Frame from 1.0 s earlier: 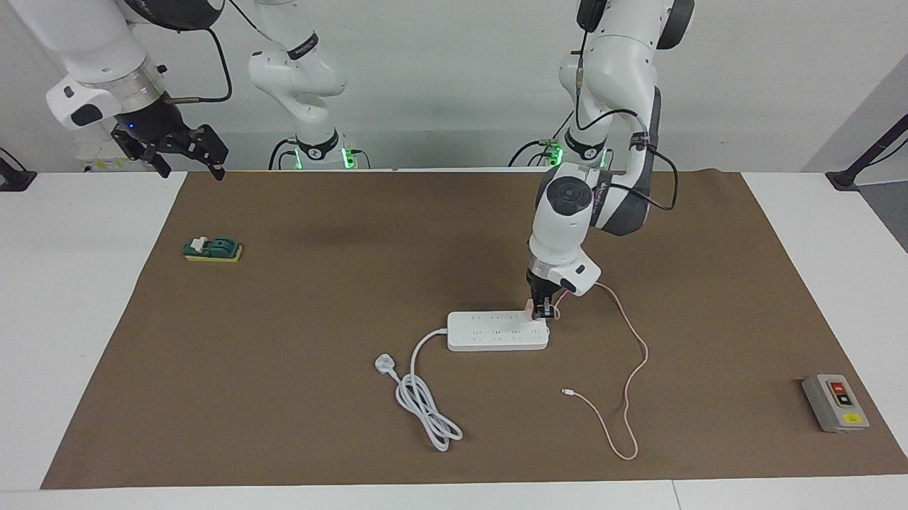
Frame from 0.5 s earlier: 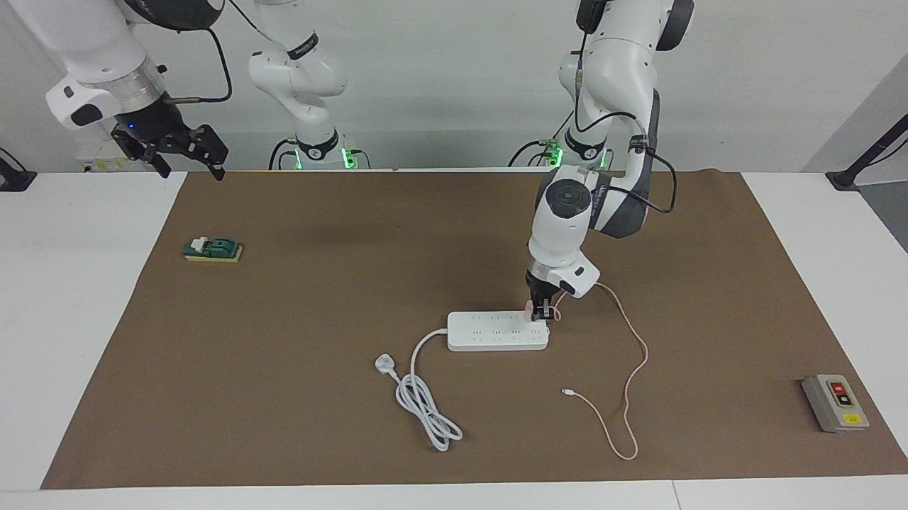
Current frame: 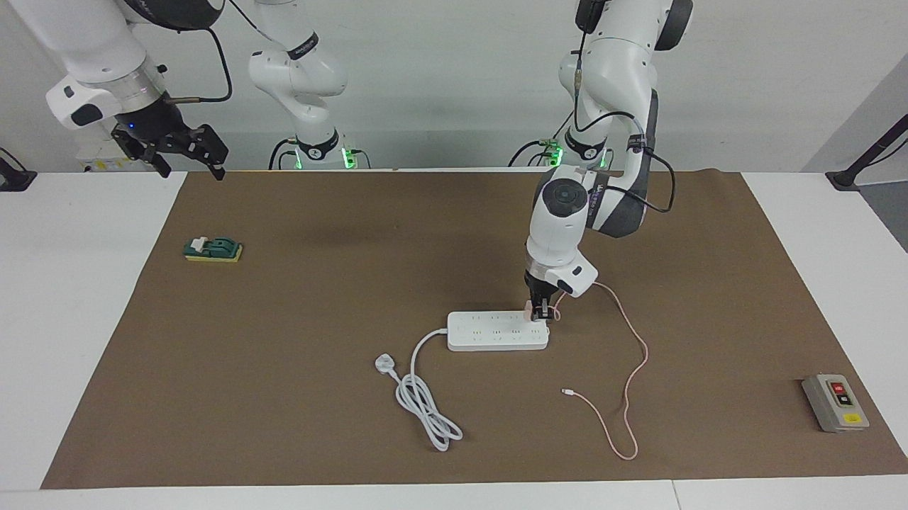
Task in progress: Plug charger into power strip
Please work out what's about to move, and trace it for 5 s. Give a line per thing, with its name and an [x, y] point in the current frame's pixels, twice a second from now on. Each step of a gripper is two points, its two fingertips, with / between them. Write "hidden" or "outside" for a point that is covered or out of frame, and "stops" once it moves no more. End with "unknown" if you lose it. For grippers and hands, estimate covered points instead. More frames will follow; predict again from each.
robot's left gripper: [538, 317]/[536, 306] [536, 319]/[535, 304] [541, 324]/[536, 292] [568, 303]/[566, 270] [628, 290]/[634, 257] [678, 267]/[698, 241] [699, 254]/[731, 239] [706, 253]/[748, 244] [703, 249]/[747, 240] [690, 217]/[736, 210] [678, 200]/[725, 194]

